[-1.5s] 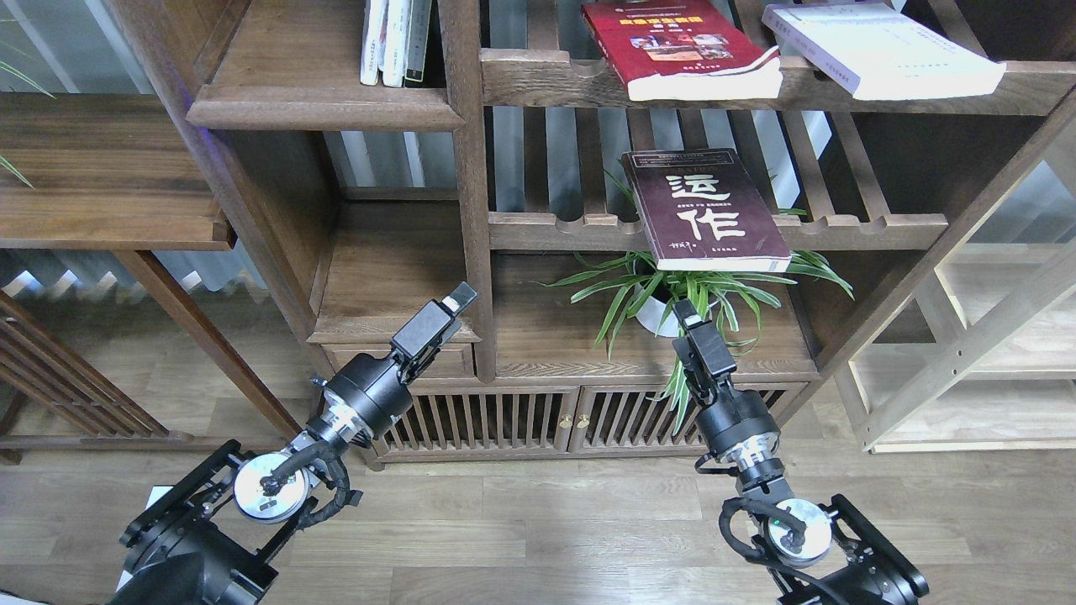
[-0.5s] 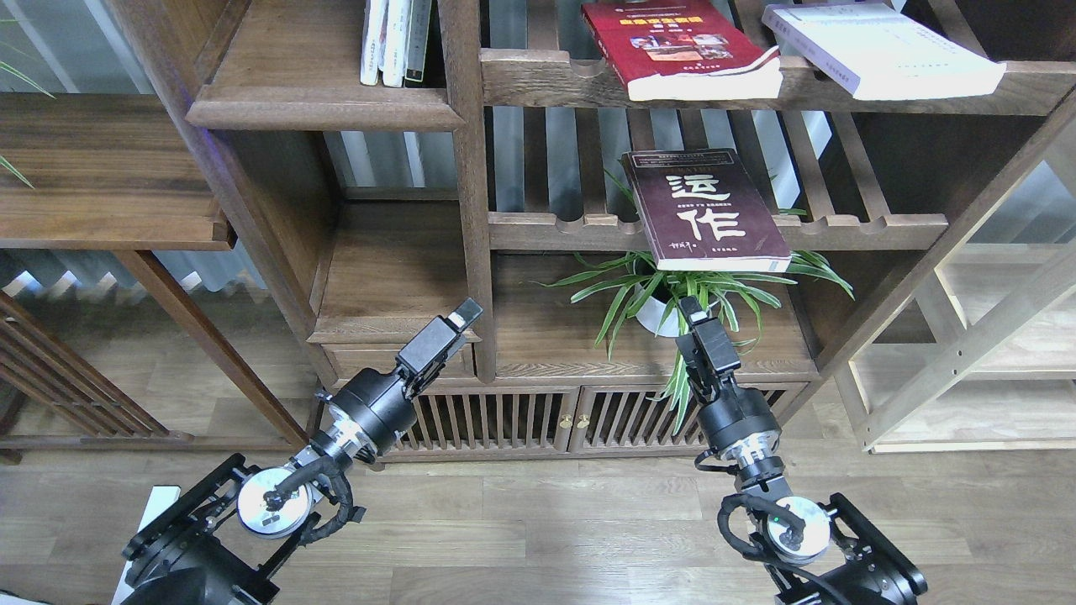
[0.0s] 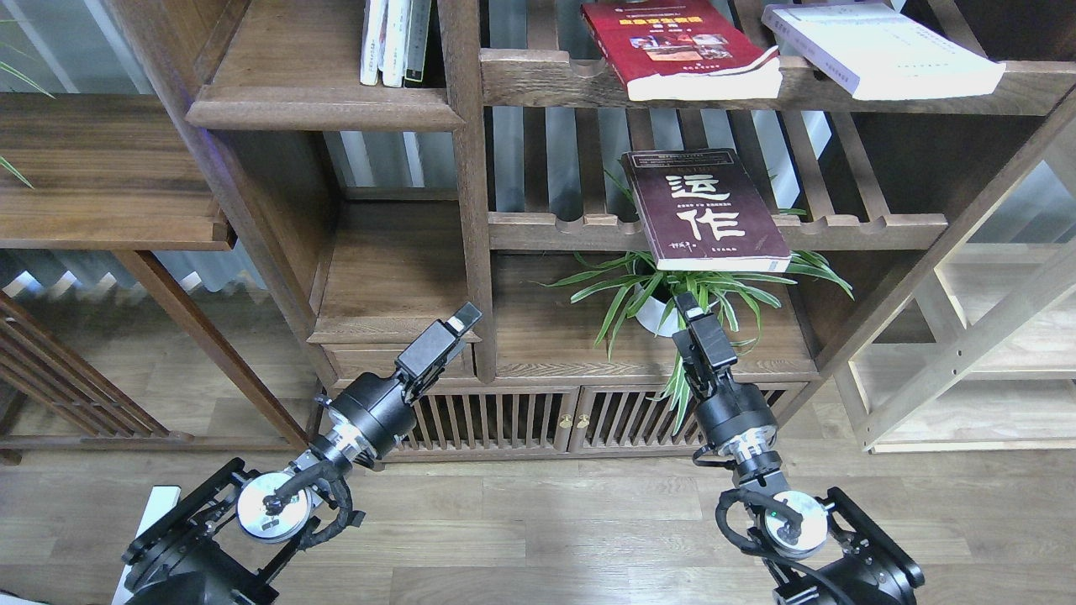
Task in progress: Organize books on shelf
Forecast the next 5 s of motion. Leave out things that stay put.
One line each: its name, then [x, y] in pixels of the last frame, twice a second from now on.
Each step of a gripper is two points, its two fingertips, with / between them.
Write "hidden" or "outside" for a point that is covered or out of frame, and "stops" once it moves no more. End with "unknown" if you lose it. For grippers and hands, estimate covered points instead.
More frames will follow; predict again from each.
robot's left gripper: [451, 301]/[504, 355] [450, 301]/[503, 355] [448, 301]/[502, 354] [443, 303]/[497, 355] [434, 306]/[489, 356] [424, 312]/[481, 358] [394, 312]/[453, 354] [373, 308]/[434, 348] [355, 311]/[417, 349] stops
robot's right gripper: [715, 307]/[650, 330] [714, 302]/[649, 325] [710, 301]/[645, 324] [710, 289]/[645, 313] [715, 281]/[652, 305] [727, 258]/[663, 278] [735, 250]/[670, 267] [741, 232]/[676, 247] [738, 244]/[675, 259] [736, 242]/[677, 256] [736, 239]/[686, 250]

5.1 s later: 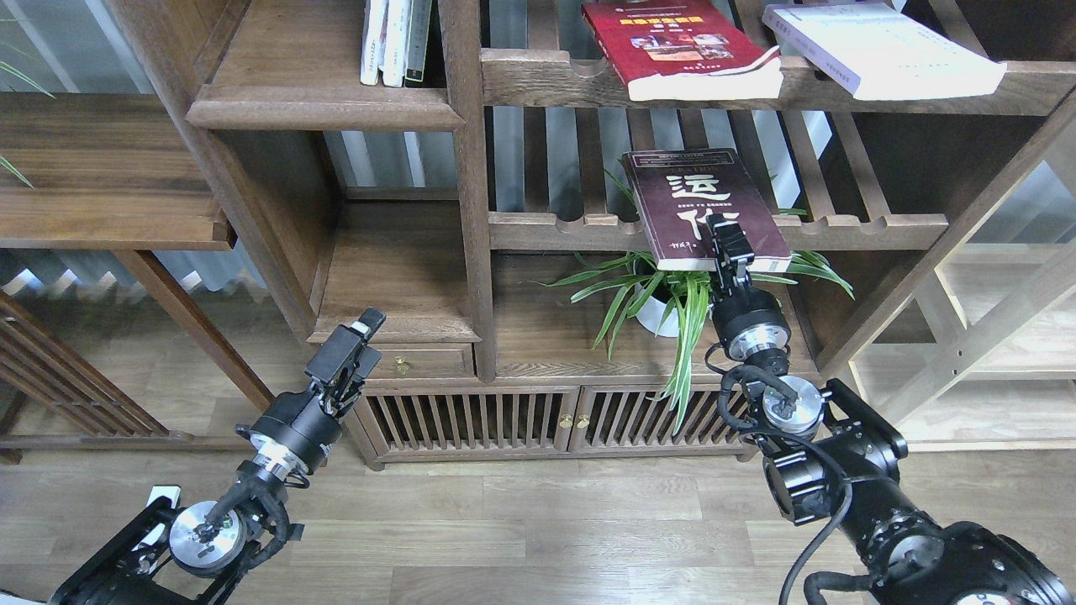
maroon book with white Chinese characters: [706, 208] [707, 200] [709, 191] [701, 190] [676, 193] [650, 239] [617, 301] [564, 344] [512, 374] [487, 392] [468, 410]
robot's left gripper: [357, 314]/[418, 353] [356, 314]/[418, 352] [357, 314]/[418, 352] [363, 307]/[424, 347] [367, 305]/[428, 346] [392, 292]/[453, 337] [409, 312]/[467, 362] [398, 357]/[453, 409] [400, 386]/[453, 438] [412, 397]/[462, 452] [410, 404]/[456, 453]
robot's right gripper: [734, 239]/[692, 248] [713, 246]/[699, 250] [706, 237]/[703, 237] [695, 231]/[692, 232] [675, 234]/[672, 235] [651, 282]/[648, 283] [626, 343]/[623, 344] [578, 383]/[577, 384] [533, 414]/[531, 416] [513, 432]/[511, 434] [497, 450]/[495, 453]

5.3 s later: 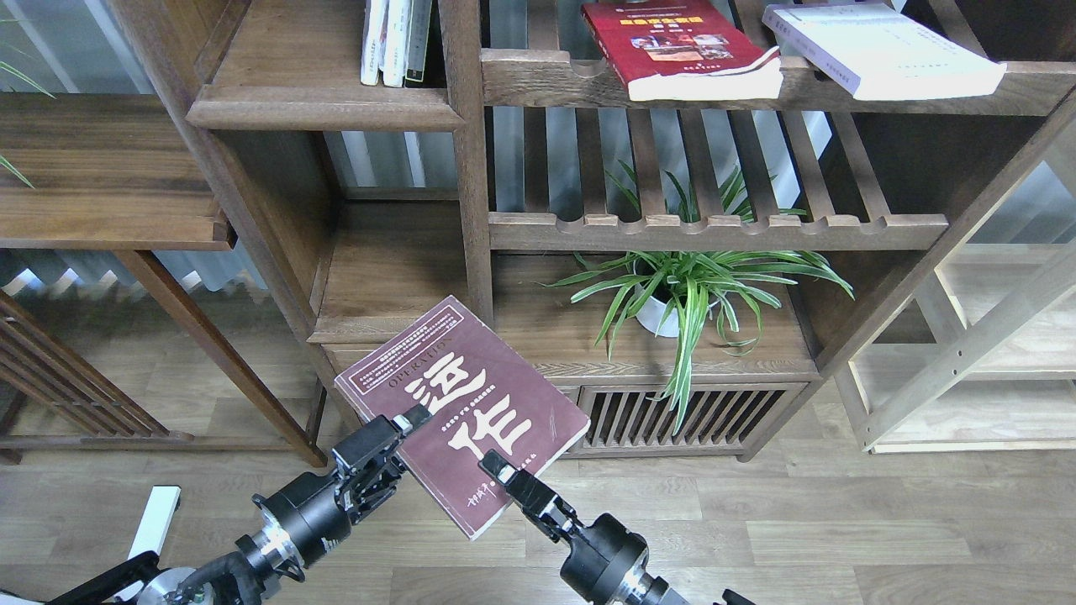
maroon book with white Chinese characters: [461, 417] [457, 422] [456, 426] [456, 428] [457, 430] [456, 430] [451, 428] [445, 421] [411, 412] [391, 410] [365, 397]
robot's left gripper: [415, 410]/[456, 456] [434, 416]/[463, 452] [433, 422]/[457, 451] [439, 429]/[454, 447] [450, 439]/[452, 443] [449, 440]/[451, 441] [448, 437]/[450, 439] [444, 430]/[445, 432] [410, 421]/[411, 423] [393, 422]/[394, 424] [367, 411]/[369, 413]
robot's right gripper: [492, 455]/[490, 457] [489, 460]/[487, 462] [488, 463]/[486, 466] [488, 465]/[486, 467] [488, 466]/[486, 468] [490, 463]/[485, 469] [512, 438]/[472, 485] [534, 420]/[482, 478] [575, 384]/[519, 433] [609, 364]/[550, 405] [623, 339]/[561, 376]

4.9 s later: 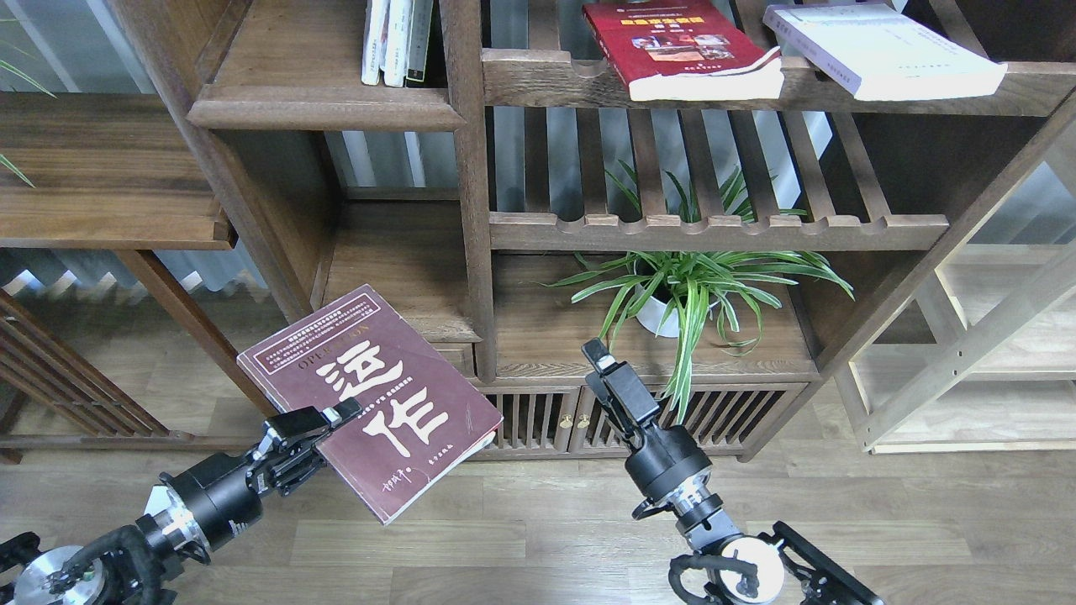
maroon book with white Chinese characters: [368, 402] [350, 373] [326, 336] [296, 295] [231, 241] [182, 195] [157, 120] [138, 79] [154, 54] [178, 31] [205, 8]
robot's left gripper: [369, 415]/[370, 416] [354, 385]/[355, 387] [328, 356]/[329, 358] [319, 336]/[320, 338] [244, 269]/[245, 271] [207, 241]/[209, 243] [168, 149]/[170, 152] [140, 100]/[142, 103] [143, 90]/[145, 94] [143, 46]/[147, 52] [184, 4]/[187, 10]
robot's right gripper: [619, 344]/[559, 382] [627, 328]/[565, 364] [624, 327]/[563, 363] [629, 328]/[567, 364] [632, 332]/[570, 368] [632, 332]/[571, 368] [632, 332]/[570, 367] [631, 330]/[570, 365] [629, 322]/[568, 358] stops

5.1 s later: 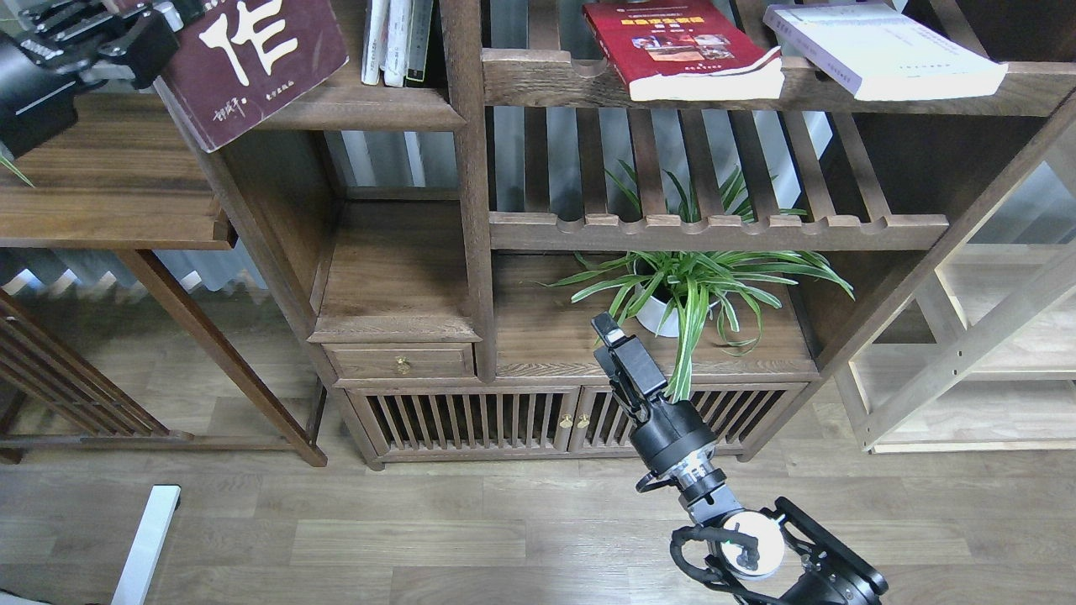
maroon book with white Chinese characters: [219, 3] [234, 0] [263, 0] [278, 0] [295, 0] [297, 0] [308, 0] [312, 0] [323, 4] [331, 6] [337, 7]
robot's left gripper: outside/[197, 2] outside outside outside outside outside outside outside outside outside/[358, 6] outside

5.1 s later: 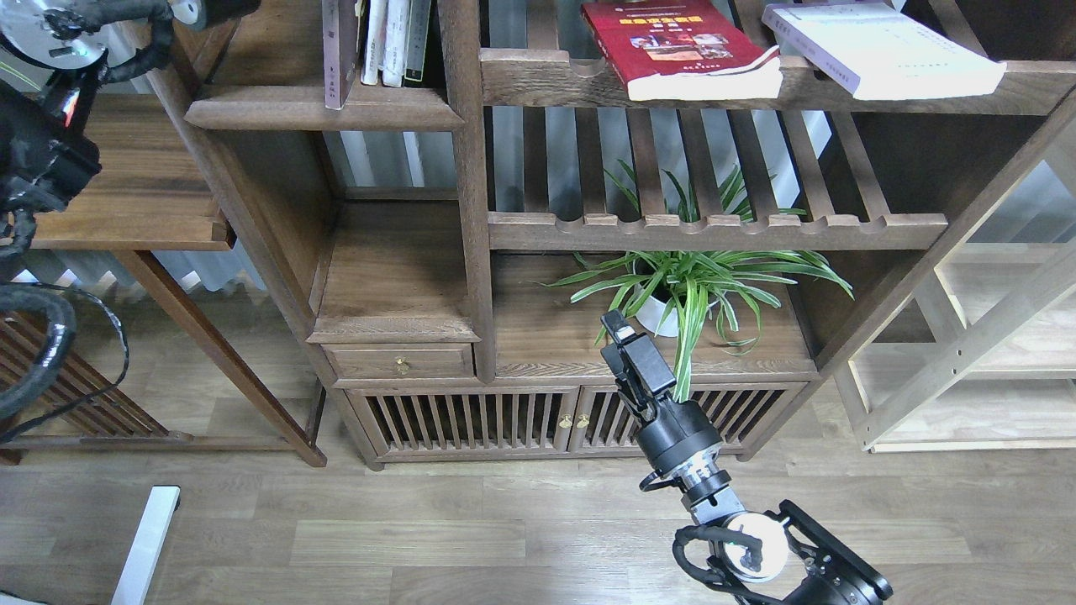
robot's left gripper: outside outside/[349, 0] outside/[362, 17] outside/[329, 41] outside/[313, 92] [304, 119]/[339, 209] [346, 195]/[387, 275] [367, 246]/[420, 314] [395, 281]/[450, 342] [402, 291]/[454, 353] [403, 291]/[454, 354]
robot's right gripper: [639, 316]/[576, 348] [638, 319]/[575, 351] [639, 319]/[576, 352] [632, 320]/[569, 354] [626, 316]/[562, 350] [622, 308]/[557, 343] [621, 301]/[555, 337] [624, 301]/[558, 337] [623, 297]/[557, 333] [651, 227]/[577, 260] [760, 188]/[679, 210]

